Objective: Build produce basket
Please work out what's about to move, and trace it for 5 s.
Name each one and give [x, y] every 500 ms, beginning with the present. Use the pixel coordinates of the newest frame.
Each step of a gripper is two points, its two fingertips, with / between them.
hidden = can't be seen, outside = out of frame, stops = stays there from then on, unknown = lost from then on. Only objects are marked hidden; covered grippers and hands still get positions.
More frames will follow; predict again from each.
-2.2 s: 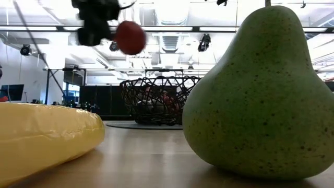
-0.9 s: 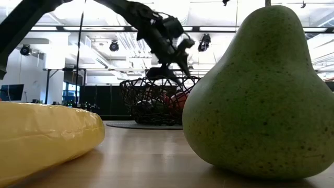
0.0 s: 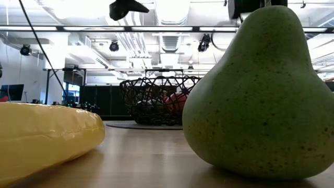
robot's left gripper: [147, 11]/[150, 0] [141, 23]/[145, 13] [143, 23]/[146, 12] [144, 22]/[147, 11] [144, 22]/[147, 11] [145, 20]/[149, 9] [145, 12]/[148, 0] [143, 11]/outside [144, 12]/outside [146, 17]/[149, 5] [146, 16]/[149, 5]
robot's right gripper: [265, 84]/[276, 82] [276, 110]/[286, 105] [288, 130]/[294, 121] [305, 133]/[305, 126] [279, 113]/[283, 110] [222, 66]/[228, 72] [181, 76]/[189, 82] [183, 87]/[195, 93] [214, 57]/[224, 64] [283, 67]/[286, 74] [326, 94]/[325, 95]

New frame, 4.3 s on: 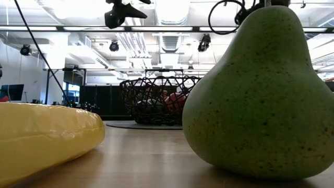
green apple: hidden hidden hidden hidden hidden hidden hidden [183, 21] [181, 26] [181, 28] [181, 31]
robot's left gripper: [145, 16]/[149, 4] [146, 16]/[149, 5] [146, 17]/[149, 5] [146, 17]/[149, 5] [146, 16]/[149, 4] [146, 15]/[149, 3] outside outside outside [177, 9]/[173, 9] [184, 22]/[184, 26]
robot's right gripper: [262, 64]/[266, 69] [313, 83]/[314, 88] outside outside/[332, 107] outside outside/[322, 106] outside/[207, 27] [184, 16]/[183, 40] [183, 19]/[183, 42] stops

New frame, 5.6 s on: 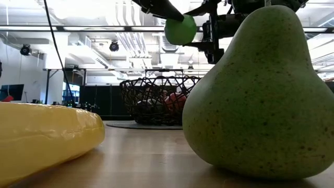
green apple: [180, 30] [183, 31] [182, 36] [167, 61] [157, 80] [160, 91] [163, 101] stops
green pear: [263, 102] [263, 102] [263, 102] [263, 102] [263, 102] [263, 102] [263, 102] [263, 102] [263, 102] [260, 102] [247, 102]
robot's left gripper: [176, 23]/[179, 23] [177, 27]/[181, 27] [174, 32]/[177, 32] [142, 26]/[145, 27] [140, 22]/[144, 21] [140, 22]/[144, 21] [138, 26]/[143, 21] [128, 39]/[130, 31] [123, 48]/[121, 38] [122, 48]/[117, 35] [122, 47]/[118, 35]
robot's right gripper: [183, 18]/[183, 41] [186, 13]/[185, 37] [184, 28]/[187, 51] [162, 55]/[168, 75] [154, 75]/[166, 93] [160, 76]/[175, 93] [170, 17]/[176, 41] outside/[251, 9] outside/[231, 47] [244, 20]/[229, 62] [238, 25]/[235, 33]

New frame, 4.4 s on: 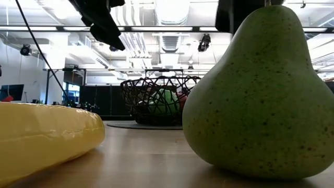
green apple: [164, 103] [164, 103] [164, 103] [164, 103] [164, 103] [164, 103] [164, 103] [164, 103] [164, 103] [161, 102] [186, 101]
green pear: [263, 102] [249, 102] [236, 102] [232, 103] [229, 103] [229, 103] [205, 65] [180, 28] [186, 73] [191, 97] [211, 101]
black wire basket: [174, 100] [174, 100] [174, 100] [174, 100] [174, 100] [174, 100] [174, 100] [174, 100] [174, 100] [175, 100] [189, 100]
round gray mat: [172, 125] [172, 125] [172, 125] [172, 125] [172, 125] [172, 125] [172, 125] [172, 125] [172, 125] [173, 125] [185, 126]
robot's left gripper: [123, 48]/[118, 35] [122, 47]/[117, 35] [122, 47]/[118, 34] [122, 47]/[118, 34] [122, 47]/[117, 35] [119, 53]/[114, 41] [118, 51]/[112, 39] [122, 48]/[118, 35] [127, 45]/[129, 30] [130, 42]/[136, 28] [124, 43]/[132, 28]
robot's right gripper: [233, 2]/[220, 54] [234, 24]/[229, 41] [203, 7]/[203, 7] outside/[191, 4] outside/[183, 16] [187, 15]/[181, 25] [180, 23]/[180, 23] [177, 7]/[178, 7] [179, 54]/[179, 54] [179, 82]/[179, 82] [184, 84]/[183, 85]

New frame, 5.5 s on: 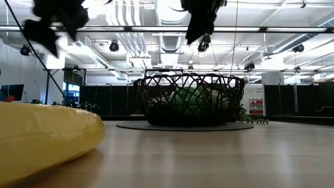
robot's left gripper: [62, 55]/[76, 40] outside outside outside [15, 106]/[25, 103] [95, 61]/[103, 55] [143, 37]/[149, 29] [185, 46]/[190, 41] [186, 73]/[192, 70] [186, 81]/[194, 77] [183, 62]/[193, 54]
robot's right gripper: [185, 43]/[186, 47] [201, 31]/[202, 33] [224, 35]/[224, 37] [226, 27]/[226, 29] [234, 12]/[234, 13] [234, 12]/[234, 13] [233, 12]/[233, 13] [235, 3]/[236, 5] [235, 3]/[236, 5] [235, 3]/[235, 5] [235, 8]/[235, 10]

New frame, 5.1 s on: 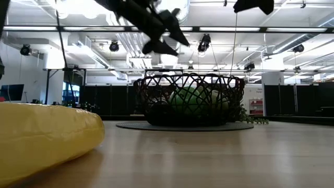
bunch of green grapes: hidden hidden hidden hidden hidden hidden [138, 40] [182, 65] [177, 85] [173, 89] [172, 90]
robot's left gripper: [178, 55]/[187, 46] [104, 49]/[117, 32] outside outside outside outside [125, 21]/[125, 21] [168, 57]/[168, 57] [163, 80]/[164, 80] [152, 65]/[157, 64] [135, 35]/[141, 30]
robot's right gripper: [234, 12]/[234, 14] [222, 22]/[223, 24] [220, 23]/[220, 25] [220, 23]/[221, 25] [220, 25]/[221, 26] [220, 24]/[220, 25] [225, 17]/[226, 19] [238, 6]/[238, 8] [232, 16]/[232, 17] [224, 25]/[225, 27] [214, 53]/[215, 55]

